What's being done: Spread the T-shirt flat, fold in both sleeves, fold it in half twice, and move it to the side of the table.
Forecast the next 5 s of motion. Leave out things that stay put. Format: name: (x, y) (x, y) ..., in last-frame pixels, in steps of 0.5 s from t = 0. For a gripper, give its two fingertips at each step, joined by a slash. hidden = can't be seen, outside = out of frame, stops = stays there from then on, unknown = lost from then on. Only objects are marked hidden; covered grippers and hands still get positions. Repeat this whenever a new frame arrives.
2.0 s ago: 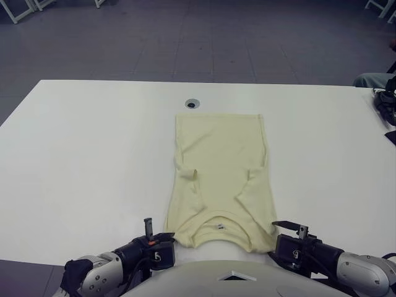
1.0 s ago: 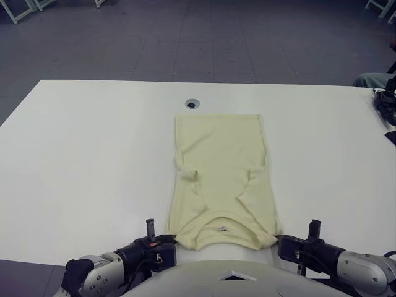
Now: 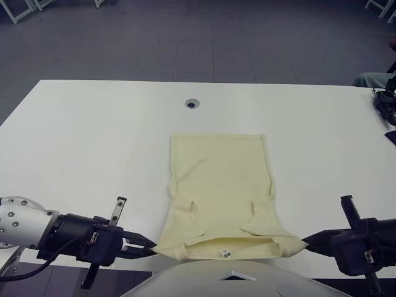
pale yellow T-shirt: (224, 198) (225, 178) (221, 163) (221, 158) (222, 156) (221, 155) (221, 154) (220, 155) (224, 160) (222, 172) (219, 184)
left gripper: (157, 246)/(157, 253) (165, 181)/(166, 187) (174, 127)/(174, 132) (180, 123)/(180, 128) (181, 123)/(182, 128) (171, 111)/(175, 122) (160, 99)/(173, 119) (141, 82)/(170, 102) (141, 89)/(175, 106) (149, 107)/(178, 126) (158, 126)/(181, 148)
right gripper: (301, 240)/(304, 247) (295, 179)/(297, 185) (270, 132)/(270, 137) (268, 127)/(267, 132) (265, 126)/(264, 131) (269, 114)/(262, 126) (271, 103)/(257, 121) (269, 104)/(258, 130) (269, 115)/(269, 144) (256, 133)/(259, 165) (239, 152)/(243, 189)

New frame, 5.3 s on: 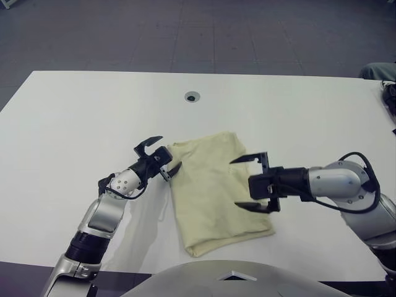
pale yellow T-shirt: (217, 192) (223, 190) (228, 191) (228, 192) (227, 192) (226, 192) (226, 192) (226, 192) (226, 192) (226, 192) (226, 198)
left gripper: (163, 137)/(182, 161) (179, 130)/(194, 156) (185, 119)/(201, 148) (183, 163)/(188, 201) (184, 208)/(177, 250) (187, 220)/(175, 260) (192, 215)/(179, 255) (196, 213)/(185, 249) (200, 221)/(192, 244) (196, 229)/(192, 240) (188, 232)/(185, 238)
right gripper: (229, 163)/(234, 203) (234, 139)/(230, 175) (247, 123)/(234, 158) (259, 177)/(257, 218) (263, 222)/(271, 261) (263, 226)/(270, 251) (267, 225)/(271, 238) (269, 227)/(272, 234) (269, 226)/(272, 233) (269, 226)/(271, 233) (271, 236)/(273, 243)

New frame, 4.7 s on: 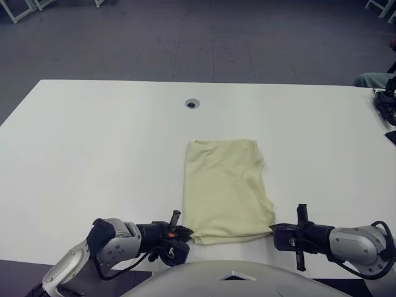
pale yellow T-shirt: (226, 192) (227, 201) (228, 214) (228, 220) (224, 207) (236, 204) (236, 200) (238, 196) (239, 194) stops
left gripper: (194, 232)/(192, 238) (184, 233)/(180, 238) (182, 241)/(177, 248) (180, 233)/(176, 241) (183, 179)/(184, 184) (191, 165)/(191, 178) (185, 134)/(196, 159) (191, 129)/(204, 159) (205, 147)/(215, 183) (212, 155)/(220, 190) (203, 146)/(214, 177)
right gripper: (269, 226)/(271, 233) (273, 242)/(275, 249) (288, 248)/(291, 256) (296, 238)/(297, 248) (268, 184)/(265, 192) (272, 179)/(269, 188) (267, 165)/(265, 174) (265, 161)/(262, 173) (264, 151)/(257, 168) (263, 142)/(251, 163) (263, 139)/(249, 160)

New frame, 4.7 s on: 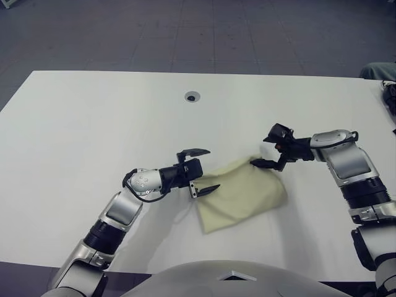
pale yellow T-shirt: (239, 194) (239, 193) (238, 192) (237, 191) (236, 190) (238, 186) (259, 164) (320, 153) (346, 155) (339, 151) (334, 149)
left gripper: (210, 152)/(220, 184) (198, 143)/(211, 173) (185, 134)/(201, 161) (173, 126)/(191, 149) (154, 98)/(180, 120) (153, 89)/(180, 113) (151, 94)/(178, 117) (146, 97)/(174, 119) (143, 97)/(173, 119) (144, 98)/(173, 120) (147, 97)/(177, 120)
right gripper: (262, 140)/(249, 162) (263, 138)/(249, 159) (263, 136)/(249, 157) (264, 134)/(248, 154) (252, 123)/(241, 154) (209, 170)/(205, 201) (238, 145)/(226, 166) (321, 129)/(290, 135) (358, 132)/(321, 129) (350, 131)/(316, 125) (363, 121)/(326, 116)

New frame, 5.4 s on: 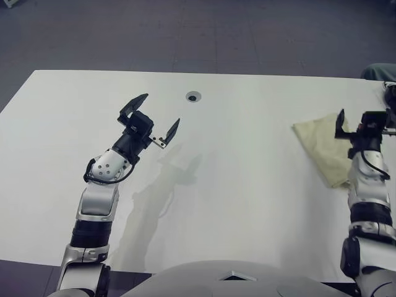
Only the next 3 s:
pale yellow T-shirt: (332, 150) (329, 148) (312, 149) stops
left gripper: (148, 94)/(180, 118) (146, 95)/(179, 119) (145, 92)/(179, 116) (133, 75)/(174, 89) (126, 77)/(171, 82) (132, 82)/(179, 89) (131, 85)/(180, 94)
right gripper: (389, 108)/(343, 108) (376, 139)/(339, 155) (341, 134)/(310, 155) (337, 101)/(296, 113) (325, 84)/(281, 89) (333, 86)/(283, 93) (328, 90)/(277, 99)

